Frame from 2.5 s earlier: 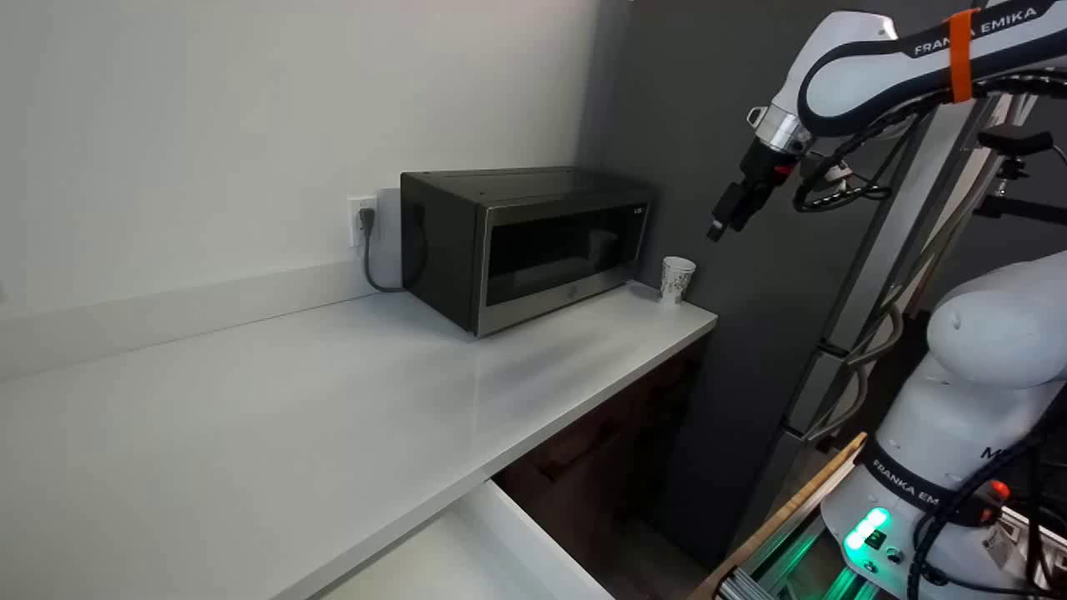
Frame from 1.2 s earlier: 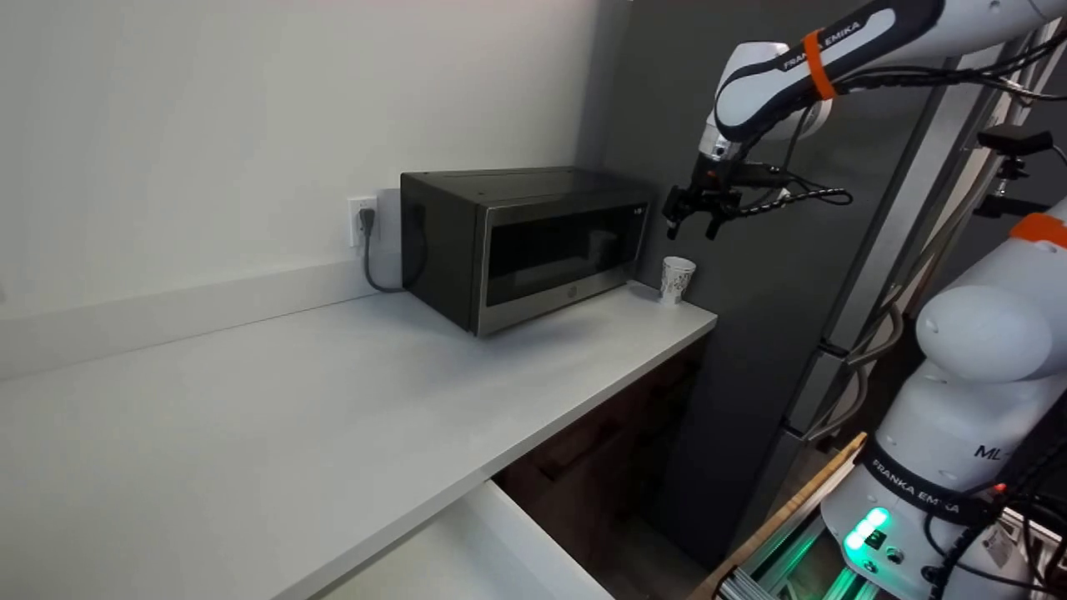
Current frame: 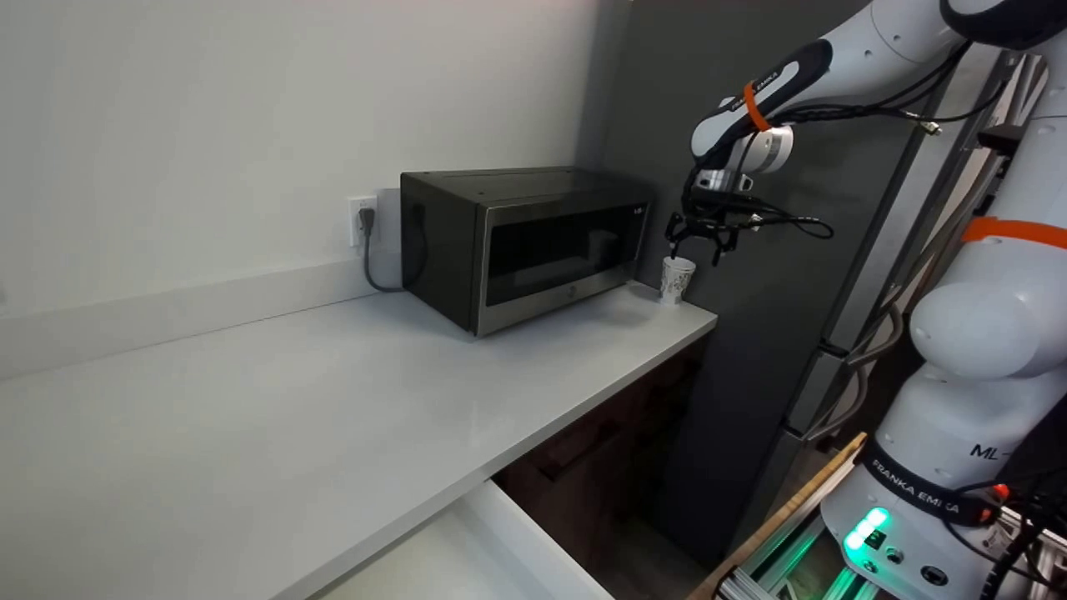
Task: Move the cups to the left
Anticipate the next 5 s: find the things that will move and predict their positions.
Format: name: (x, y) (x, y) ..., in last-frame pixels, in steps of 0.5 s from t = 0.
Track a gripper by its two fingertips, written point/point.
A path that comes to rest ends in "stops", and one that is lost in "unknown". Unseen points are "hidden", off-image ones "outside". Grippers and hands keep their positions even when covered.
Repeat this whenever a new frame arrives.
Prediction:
stacked patterned paper cups: (675, 280) (675, 280) (675, 280) (675, 280) (675, 280) (675, 280) (678, 280) (682, 280) (686, 280) (671, 280) (633, 295)
gripper: (712, 265)/(674, 259) (702, 260)/(667, 249) (700, 262)/(672, 249) (692, 269)/(670, 253) (691, 275)/(671, 260) (685, 279)/(672, 268) (680, 279)/(675, 275) (681, 276)/(680, 275) (704, 279)/(702, 279) (692, 273)/(689, 272) (654, 280)/(652, 280)

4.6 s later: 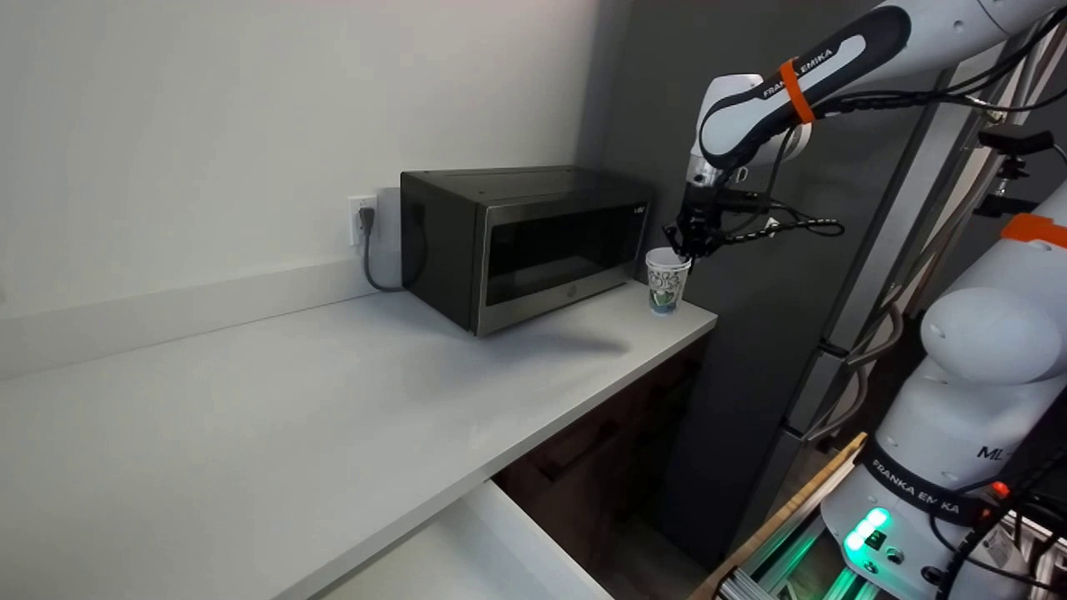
stacked patterned paper cups: (667, 280) (625, 299) (602, 303) (580, 307) (555, 312) (504, 329) (454, 346) (407, 365) (363, 386) (345, 398) (345, 396)
gripper: (686, 273)/(684, 273) (644, 285)/(642, 285) (596, 299)/(595, 300) (596, 300)/(594, 301) (571, 292)/(570, 293) (520, 300)/(519, 302) (471, 315)/(469, 317) (405, 347)/(404, 349) (375, 358)/(373, 360) (360, 370)/(359, 372) (358, 368)/(355, 371)

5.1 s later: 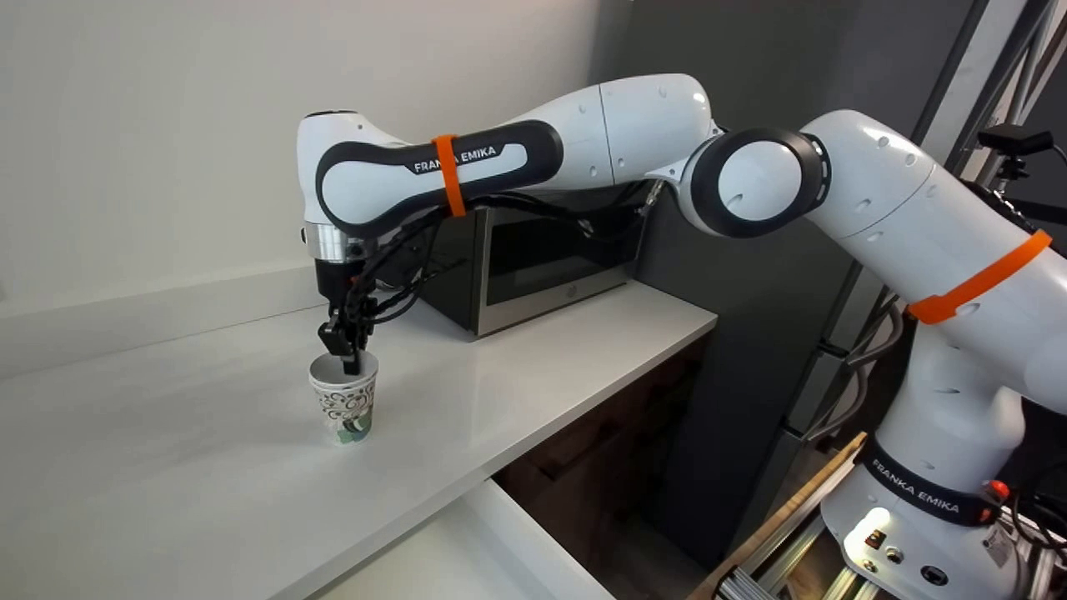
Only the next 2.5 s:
gripper: (359, 366)/(354, 372) (367, 345)/(350, 367) (376, 303)/(352, 325) (432, 253)/(397, 267) (476, 229)/(440, 246) (482, 222)/(443, 237)

